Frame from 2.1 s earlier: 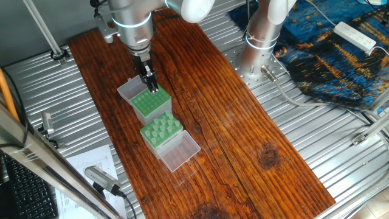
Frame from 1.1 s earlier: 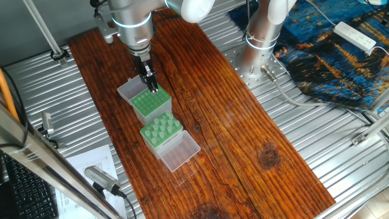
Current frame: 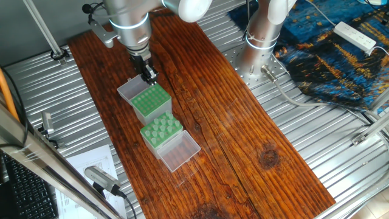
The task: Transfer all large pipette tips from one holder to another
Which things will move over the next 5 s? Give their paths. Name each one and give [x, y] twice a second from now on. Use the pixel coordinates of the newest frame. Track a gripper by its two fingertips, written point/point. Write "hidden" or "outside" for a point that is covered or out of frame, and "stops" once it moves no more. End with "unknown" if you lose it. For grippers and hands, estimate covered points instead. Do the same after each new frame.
gripper: [151, 87]/[144, 79] [148, 83]/[148, 83] [148, 83]/[148, 83] [146, 85]/[146, 85] [146, 96]/[146, 96] [147, 109]/[147, 109] [148, 112]/[148, 112] stops

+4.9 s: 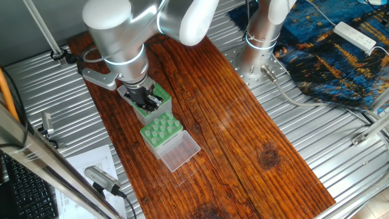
gripper: [149, 112]/[149, 112] [149, 112]/[149, 112] [150, 111]/[150, 111] [151, 111]/[151, 111] [152, 109]/[152, 109] [155, 107]/[151, 108] [153, 107]/[153, 107] [153, 107]/[153, 107] [153, 107]/[153, 107] [154, 107]/[152, 108] [161, 108]/[156, 109]

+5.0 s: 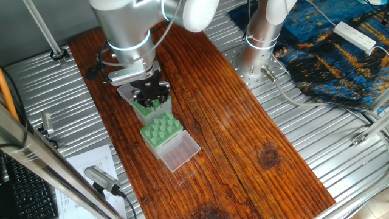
gripper: [161, 108]/[156, 109] [167, 105]/[162, 107] [166, 108]/[161, 110] [169, 111]/[164, 113] stops

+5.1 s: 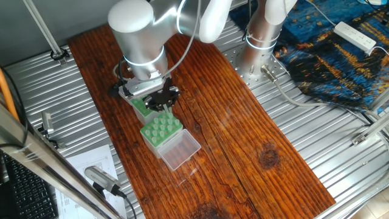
large clear pipette tip: [170, 116] [170, 114] [170, 111] [171, 110] [172, 108] [174, 107] [175, 105] [176, 104] [178, 102] [176, 97] [172, 88]
gripper: [167, 111]/[165, 112] [167, 108]/[165, 109] [168, 105]/[166, 106] [169, 103]/[166, 104] [170, 101]/[167, 102] [172, 99]/[169, 100] [173, 97]/[171, 98] [174, 94]/[172, 95] [175, 92]/[173, 93] [173, 85]/[171, 86] [171, 77]/[169, 79]

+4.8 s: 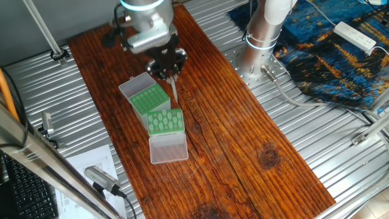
large clear pipette tip: [174, 90] [168, 85] [157, 80] [153, 72] [151, 68] [150, 68] [149, 68] [151, 69] stops
gripper: [172, 80]/[170, 82] [164, 74]/[162, 75] [155, 70]/[153, 71] [151, 62]/[148, 63] [149, 57]/[146, 58] [145, 59]/[142, 60] [148, 56]/[146, 57] [149, 59]/[147, 60] stops

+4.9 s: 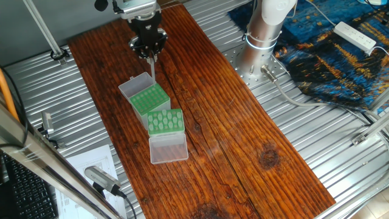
large clear pipette tip: [153, 71] [153, 71] [153, 71] [154, 71] [155, 72] [156, 73] [156, 74] [156, 75] [157, 80] [158, 91] [158, 91]
gripper: [152, 60]/[149, 61] [152, 61]/[149, 62] [152, 62]/[150, 62] [153, 61]/[151, 62] [154, 61]/[152, 62] [155, 63]/[152, 64] [155, 63]/[153, 64] [156, 64]/[153, 65] [156, 65]/[154, 66] [158, 64]/[153, 66] [160, 68]/[154, 70]

